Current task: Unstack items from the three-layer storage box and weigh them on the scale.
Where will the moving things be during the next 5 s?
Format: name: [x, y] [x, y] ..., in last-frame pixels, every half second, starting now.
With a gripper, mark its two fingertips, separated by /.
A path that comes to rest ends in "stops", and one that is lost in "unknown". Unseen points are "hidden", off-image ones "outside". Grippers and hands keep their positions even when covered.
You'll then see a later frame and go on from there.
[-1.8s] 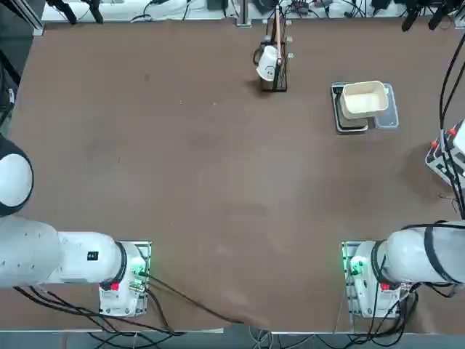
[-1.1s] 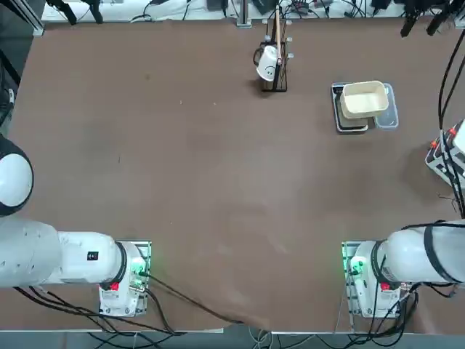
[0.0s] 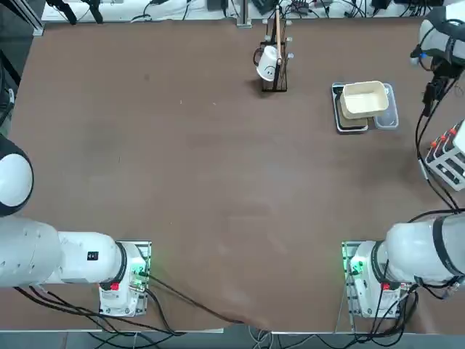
translucent drawer with red knob: [464, 142] [464, 142] [464, 142] [464, 142] [464, 142] [464, 142] [464, 142] [463, 142] [454, 135] [444, 125] [441, 123]
brown toy chicken piece: hidden hidden hidden hidden hidden hidden hidden hidden [455, 136] [448, 129] [445, 127]
right gripper: [425, 115]/[430, 111] [443, 130]/[449, 126] [442, 133]/[448, 128] [440, 135]/[446, 131] [443, 137]/[449, 132] [445, 138]/[451, 133] [447, 138]/[452, 134] [446, 137]/[450, 133] [435, 129]/[439, 127] [424, 119]/[427, 116] [423, 110]/[427, 107]

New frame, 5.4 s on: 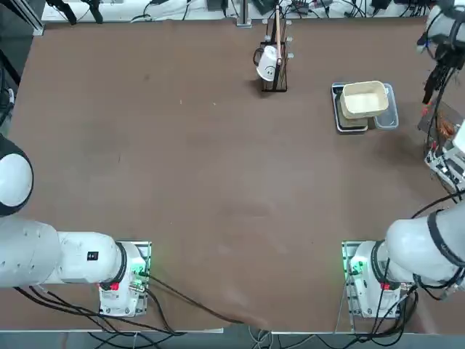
brown toy chicken piece: [445, 127] [445, 127] [445, 127] [445, 127] [445, 129] [443, 123] [435, 97] [402, 91] [367, 95] [352, 99] [349, 99]
right gripper: [425, 103]/[429, 100] [432, 110]/[439, 105] [431, 123]/[442, 117] [433, 126]/[444, 121] [433, 129]/[444, 124] [434, 122]/[442, 117] [427, 93]/[435, 89] [395, 86]/[404, 85] [365, 86]/[376, 89] [371, 87]/[384, 90] [401, 101]/[410, 97]

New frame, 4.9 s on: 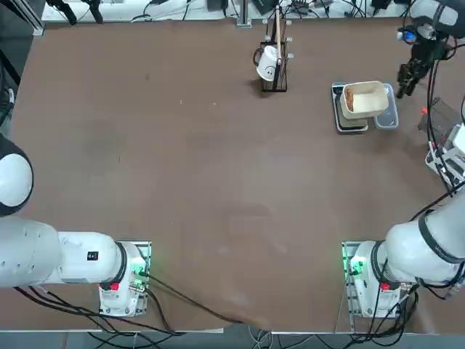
translucent drawer with red knob: [441, 122] [441, 122] [444, 125] [455, 135] [462, 141] stops
right gripper: [399, 97]/[408, 95] [409, 111]/[416, 106] [419, 122]/[424, 117] [434, 131]/[440, 127] [444, 139]/[449, 134] [442, 137]/[448, 133] [432, 129]/[438, 124] [435, 134]/[441, 129] [438, 143]/[444, 138] stops

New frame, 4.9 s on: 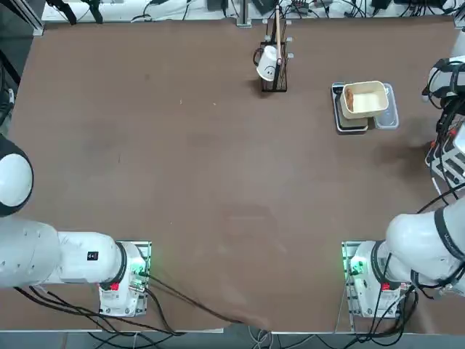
translucent drawer with red knob: [456, 148] [450, 145] [438, 135] [434, 131] stops
beige toy food piece: hidden hidden [440, 134] [436, 130] [434, 129] [434, 129] [434, 129] [434, 129] [434, 130] [434, 132] [431, 121]
right gripper: [439, 142]/[442, 140] [433, 139]/[437, 136] [419, 127]/[423, 124] [416, 123]/[419, 120] [411, 117]/[416, 114] [422, 113]/[434, 103] [429, 127]/[441, 118] [431, 132]/[443, 125] [429, 136]/[441, 129] [428, 137]/[438, 131] [425, 124]/[434, 119]

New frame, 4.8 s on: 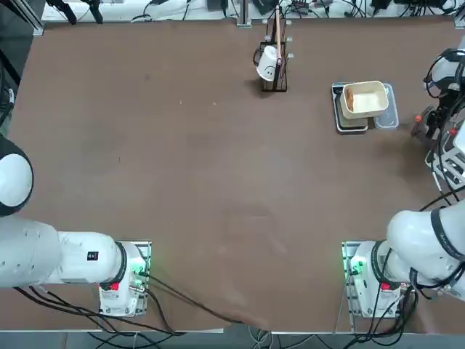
translucent drawer with red knob: [432, 129] [432, 129] [432, 129] [432, 129] [432, 129] [432, 129] [434, 130] [439, 135] [452, 146] stops
beige toy food piece: [434, 133] [427, 109] [411, 99] [385, 103] [366, 105] stops
right gripper: [429, 137]/[437, 132] [421, 111]/[430, 107] [409, 96]/[421, 93] [393, 93]/[408, 91] [387, 94]/[403, 93] [411, 108]/[419, 105] [415, 121]/[421, 117] [418, 133]/[423, 128] [431, 140]/[436, 135] [432, 137]/[437, 132] [433, 134]/[439, 129]

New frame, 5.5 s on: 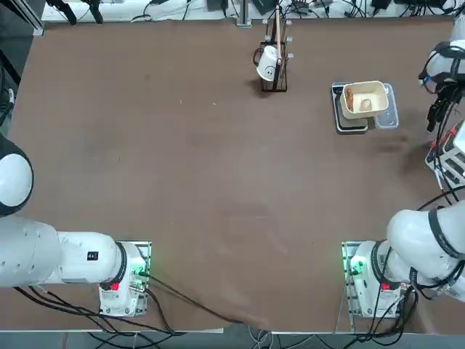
translucent drawer with red knob: [447, 155] [447, 155] [447, 155] [447, 155] [447, 155] [447, 155] [440, 148] [433, 141] [427, 137] stops
right gripper: [429, 131]/[437, 126] [424, 142]/[431, 137] [429, 147]/[435, 142] [427, 149]/[433, 145] [428, 148]/[432, 145] [429, 148]/[432, 145] [422, 140]/[426, 137] [415, 132]/[419, 130] [410, 127]/[414, 125] [409, 123]/[413, 120] [413, 116]/[417, 112]

